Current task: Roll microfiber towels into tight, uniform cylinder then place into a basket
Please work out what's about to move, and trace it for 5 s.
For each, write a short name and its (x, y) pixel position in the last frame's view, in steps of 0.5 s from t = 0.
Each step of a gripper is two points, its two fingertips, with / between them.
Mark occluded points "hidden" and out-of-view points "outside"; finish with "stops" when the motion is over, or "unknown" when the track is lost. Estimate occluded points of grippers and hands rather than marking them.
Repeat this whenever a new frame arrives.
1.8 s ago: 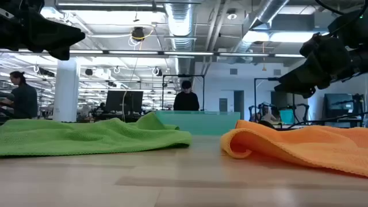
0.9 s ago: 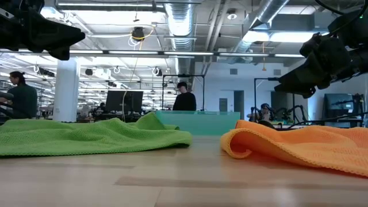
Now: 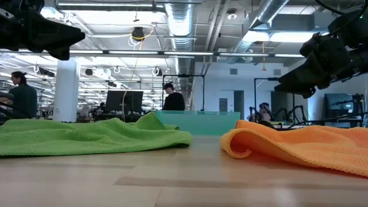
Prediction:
robot's left gripper: (86, 35)/(82, 32) (86, 35)/(82, 32) (86, 35)/(82, 32) (86, 36)/(82, 32) (86, 35)/(82, 32) (86, 36)/(83, 32) (88, 38)/(82, 31) (93, 47)/(90, 41) (93, 46)/(88, 38) (88, 39)/(78, 28) (90, 39)/(81, 30)

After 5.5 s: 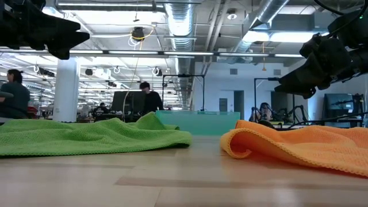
robot's left gripper: (91, 35)/(82, 27) (91, 26)/(82, 17) outside (108, 21)/(95, 16) (45, 66)/(6, 56) outside outside outside outside outside outside

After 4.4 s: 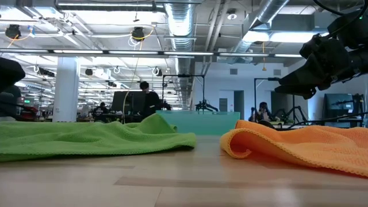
green microfiber towel: (88, 137) (89, 138) (89, 138) (87, 136) (83, 131) (74, 115) (76, 108) (83, 103) (90, 98) (97, 96) (99, 89)
robot's left gripper: outside outside outside outside outside (25, 44)/(25, 44) (50, 48)/(49, 48) (68, 21)/(68, 21) (88, 32)/(88, 32) (103, 33)/(103, 33) (94, 16)/(94, 16)
robot's right gripper: (277, 82)/(273, 91) (278, 84)/(273, 90) (285, 61)/(278, 80) outside/(298, 1) outside outside (148, 9)/(149, 29) (127, 52)/(134, 62) (122, 45)/(131, 58) (126, 92)/(137, 97) (138, 108)/(147, 110)

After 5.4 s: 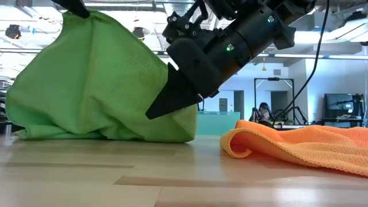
green microfiber towel: (98, 86) (98, 87) (99, 87) (102, 87) (100, 89) (101, 91) (109, 87) (124, 72) (136, 59) (143, 53) (161, 66)
robot's left gripper: (87, 15)/(87, 15) (85, 16)/(85, 16) (85, 16)/(85, 16) (85, 17)/(85, 17) (78, 22)/(78, 22) (66, 42)/(66, 42) (92, 27)/(92, 27) outside outside outside (105, 8)/(105, 8)
robot's right gripper: (147, 116)/(157, 113) (175, 100)/(182, 97) (192, 108)/(199, 101) (202, 114)/(207, 106) (207, 114)/(207, 114) (206, 82)/(206, 81) (200, 51)/(200, 51) outside outside outside outside

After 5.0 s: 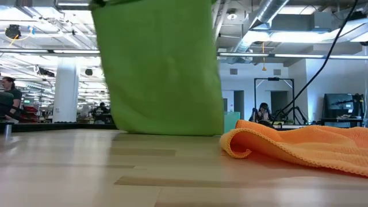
green microfiber towel: (161, 66) (136, 80) (128, 91) (136, 107) (142, 117) (143, 121) (137, 114) (133, 104) (133, 101) (136, 105) (140, 108)
robot's left gripper: (105, 8)/(105, 8) (57, 29)/(57, 29) (60, 41)/(60, 41) (86, 72)/(86, 72) (100, 82)/(100, 82) (109, 89)/(109, 89) (87, 86)/(87, 86) (73, 53)/(73, 53) (78, 63)/(78, 63) (82, 70)/(82, 70) (80, 68)/(80, 68)
robot's right gripper: outside (210, 34)/(210, 34) (214, 55)/(214, 55) (213, 79)/(213, 79) (218, 110)/(218, 110) (219, 119)/(219, 119) (208, 97)/(208, 97) (214, 64)/(214, 64) (221, 81)/(221, 81) (224, 59)/(224, 59) (228, 90)/(228, 90)

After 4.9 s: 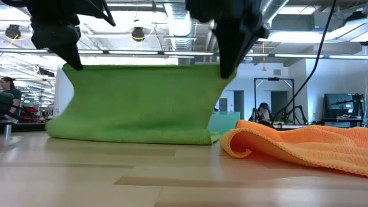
green microfiber towel: (139, 108) (141, 106) (137, 91) (137, 87) (133, 97) (138, 108) (141, 118) (143, 122) (143, 124) (141, 132) (141, 132)
robot's left gripper: (77, 68)/(77, 68) (85, 67)/(85, 67) (44, 39)/(44, 39) (41, 37)/(41, 37) (53, 48)/(53, 48) (82, 67)/(82, 67) (89, 87)/(89, 87) (101, 92)/(101, 92) (100, 95)/(100, 96) (94, 92)/(94, 97) (95, 99)/(95, 102)
robot's right gripper: (229, 81)/(229, 81) (234, 89)/(235, 89) (243, 44)/(243, 44) (273, 28)/(273, 29) (239, 53)/(239, 53) (233, 86)/(233, 85) (219, 108)/(219, 108) (224, 115)/(224, 115) (220, 117)/(220, 116) (216, 117)/(217, 117) (219, 121)/(220, 120)

